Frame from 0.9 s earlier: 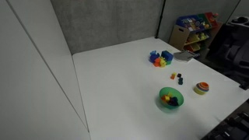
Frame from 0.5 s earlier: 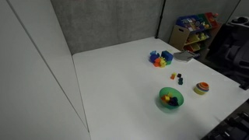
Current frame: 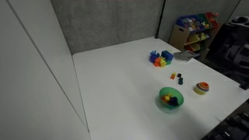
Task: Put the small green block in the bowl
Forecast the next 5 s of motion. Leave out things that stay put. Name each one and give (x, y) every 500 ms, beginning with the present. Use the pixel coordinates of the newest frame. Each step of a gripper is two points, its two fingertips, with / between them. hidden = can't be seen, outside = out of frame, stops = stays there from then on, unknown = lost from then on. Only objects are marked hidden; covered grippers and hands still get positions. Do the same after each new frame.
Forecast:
gripper: outside/(247, 56) (227, 55)/(212, 58) (209, 59)/(195, 61) (201, 64)/(187, 65) (199, 64)/(185, 66) (196, 70)/(183, 71) (191, 77)/(179, 76) (189, 79)/(178, 78) (189, 82)/(178, 81) (183, 83)/(179, 82) (179, 81)/(176, 81)

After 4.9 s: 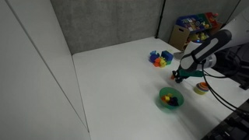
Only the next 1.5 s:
small dark green block: (178, 81) (176, 82) (175, 88) (171, 97)
gripper: (180, 81)/(176, 81) (177, 80)/(173, 80) (181, 84)/(174, 84) (193, 79)/(179, 81)

